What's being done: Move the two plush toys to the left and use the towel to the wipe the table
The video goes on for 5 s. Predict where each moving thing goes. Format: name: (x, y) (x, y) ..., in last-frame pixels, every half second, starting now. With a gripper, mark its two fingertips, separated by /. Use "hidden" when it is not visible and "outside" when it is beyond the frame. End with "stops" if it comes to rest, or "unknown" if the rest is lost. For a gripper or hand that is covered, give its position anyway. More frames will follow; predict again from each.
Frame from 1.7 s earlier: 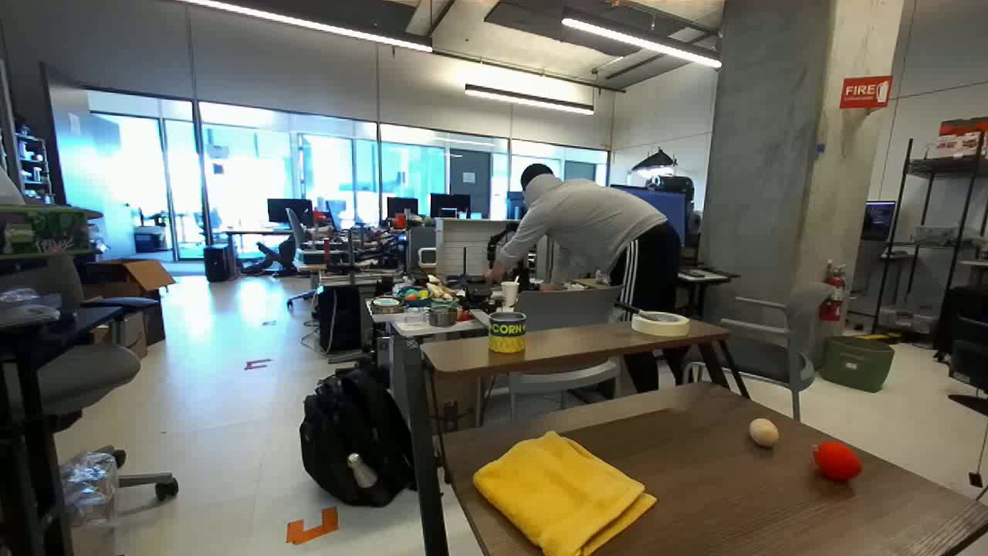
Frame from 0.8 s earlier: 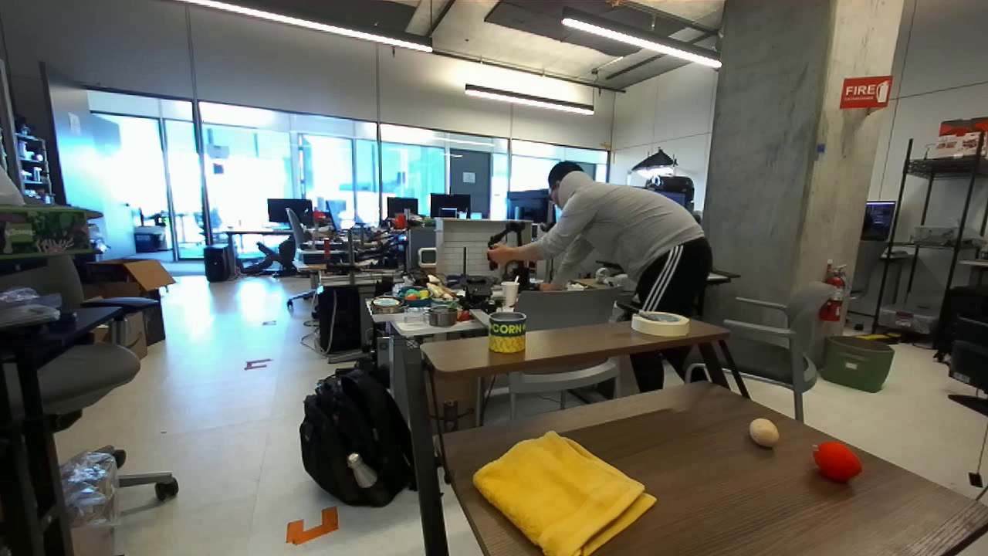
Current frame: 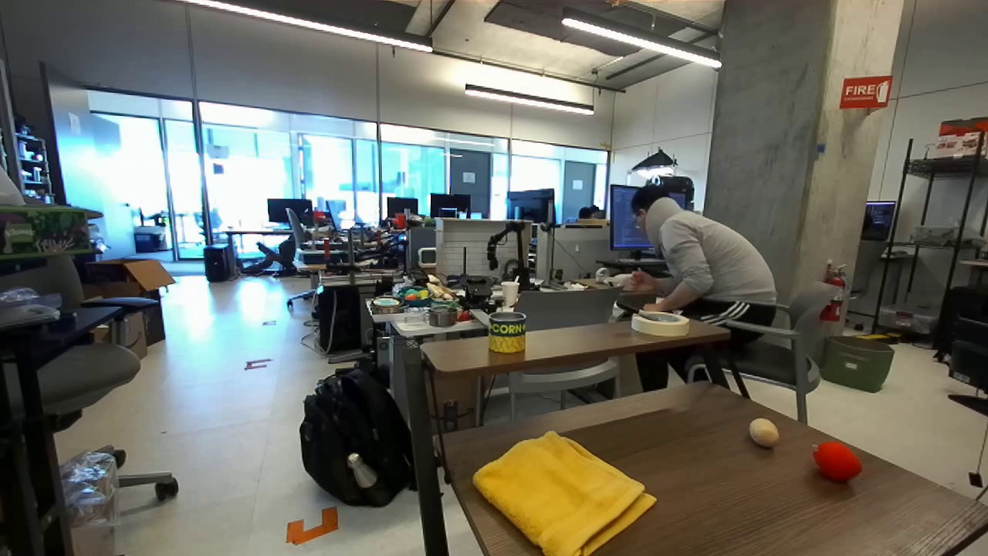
gripper: outside outside outside outside (969, 343)/(888, 348) (926, 393)/(852, 403) (925, 363)/(866, 376) (912, 330)/(868, 339) (909, 343)/(865, 350) (873, 424)/(835, 435) (879, 441)/(840, 452)

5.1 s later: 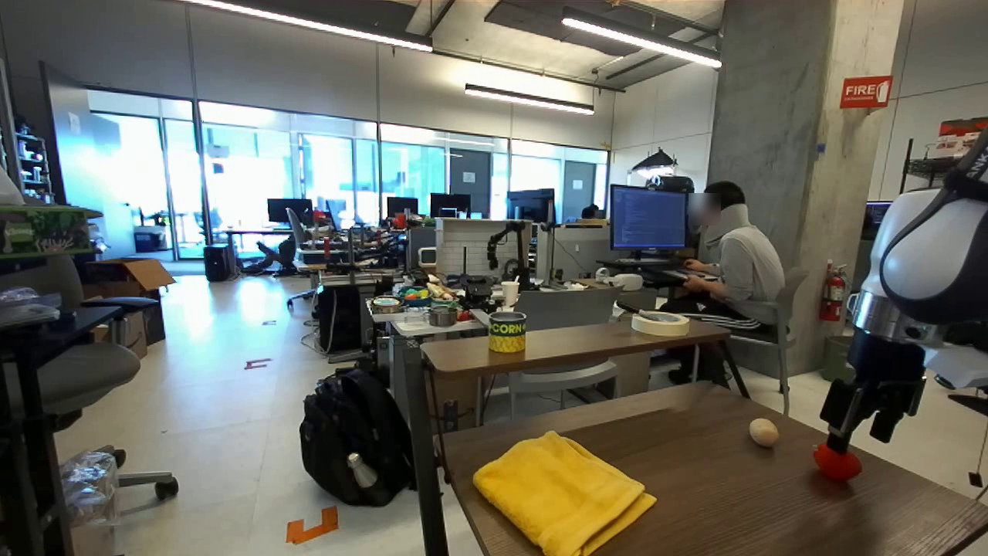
red plush toy: (837, 460) (830, 470) (823, 479) (791, 490) (710, 504) (647, 525) (651, 553) hidden hidden hidden hidden
gripper: (877, 440)/(837, 452) (845, 462)/(809, 471) (830, 474)/(815, 478) (785, 508)/(776, 516) (652, 505)/(640, 516) (646, 535)/(633, 547) outside outside outside (676, 473)/(647, 521) (749, 369)/(708, 379)

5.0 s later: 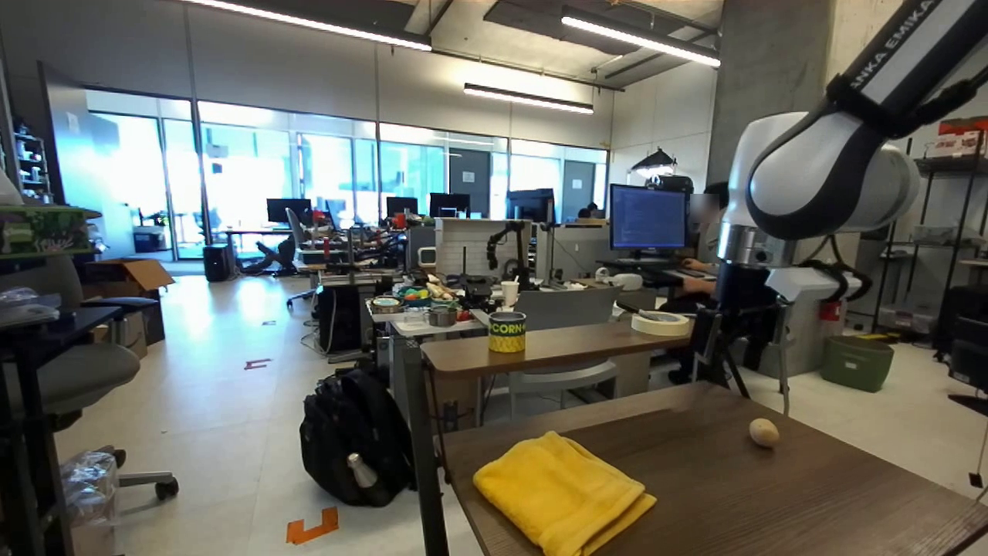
beige plush toy: (763, 432) (763, 432) (763, 432) (763, 432) (763, 432) (760, 432) (756, 432) (739, 425) (698, 405) (680, 471) (730, 522)
gripper: (749, 369)/(708, 379) (773, 371)/(730, 377) (794, 393)/(747, 398) (799, 419)/(750, 422) (776, 430)/(726, 428) (780, 432)/(729, 431) (768, 439)/(743, 438) (746, 433)/(738, 433) (697, 411)/(691, 411) (680, 476)/(673, 480) (730, 537)/(725, 543)

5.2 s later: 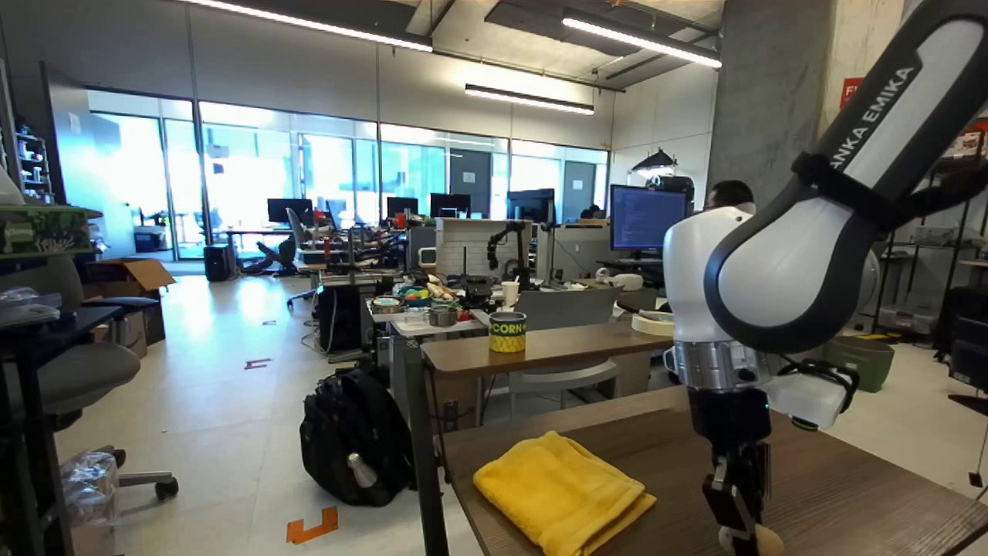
beige plush toy: (752, 542) (762, 542) (772, 542) stops
yellow towel: (562, 493) (562, 493) (562, 493) (562, 493) (562, 493) (562, 493) (560, 495) (563, 494) (579, 488) (622, 470) (689, 442)
gripper: (753, 545)/(748, 554) (760, 519)/outside (706, 411)/(695, 453) (712, 413)/(702, 456) (661, 401)/(647, 446) (607, 432)/(579, 472) (555, 478)/(516, 516) (555, 477)/(515, 513) (581, 481)/(542, 513) (610, 471)/(566, 483) (699, 436)/(655, 434)

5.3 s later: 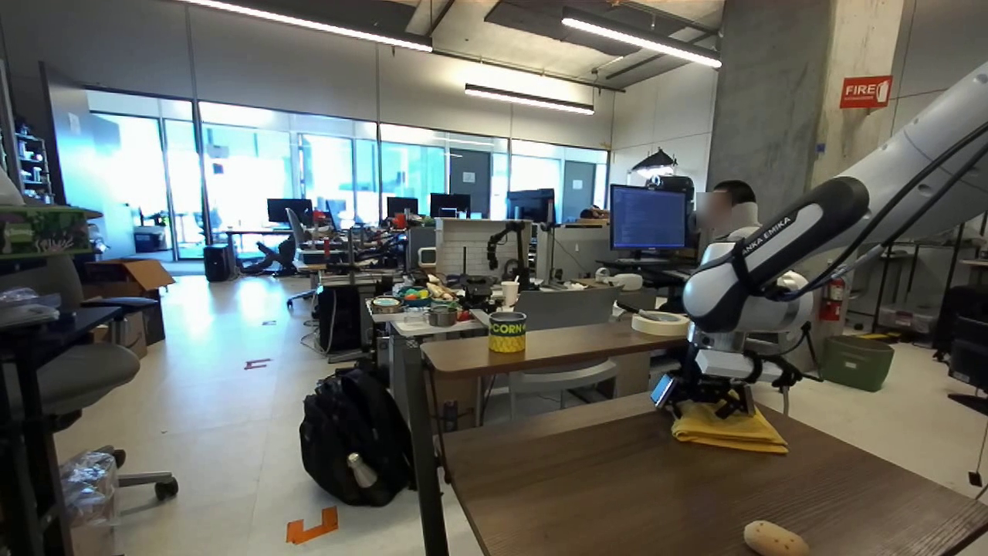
yellow towel: (724, 426) (705, 443) (707, 464) (747, 466) (769, 466) (769, 466) (781, 465) (812, 461) (851, 459) (774, 477) (710, 444)
gripper: (721, 435)/(675, 432) (691, 453)/(648, 460) (704, 478)/(664, 496) (754, 476)/(709, 488) (766, 452)/(716, 457) (799, 448)/(745, 447) (803, 461)/(748, 460) (825, 489)/(768, 489) (897, 488)/(830, 483) (813, 507)/(753, 504) (729, 464)/(675, 458)

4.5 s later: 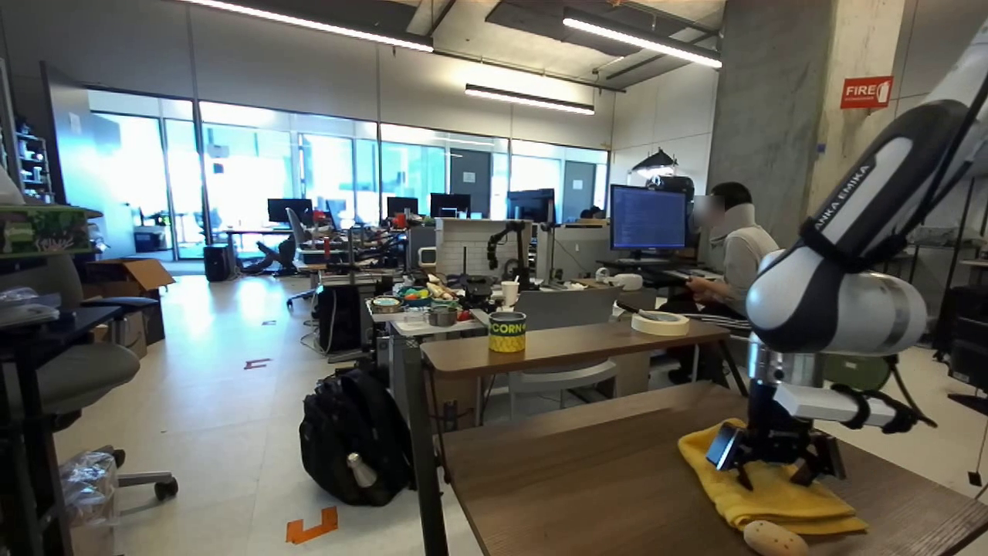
yellow towel: (767, 479) (706, 441) (694, 429) (674, 430) (627, 467) (625, 468) (597, 465) (541, 491) (575, 459) (662, 443) (672, 443)
gripper: (804, 509)/(744, 506) (732, 459)/(678, 454) (773, 434)/(722, 423) (698, 449)/(646, 443) (656, 477)/(599, 496) (664, 456)/(614, 483) (630, 463)/(576, 477) (573, 492)/(513, 505) (599, 466)/(544, 477) (690, 448)/(638, 457) (705, 445)/(652, 455)

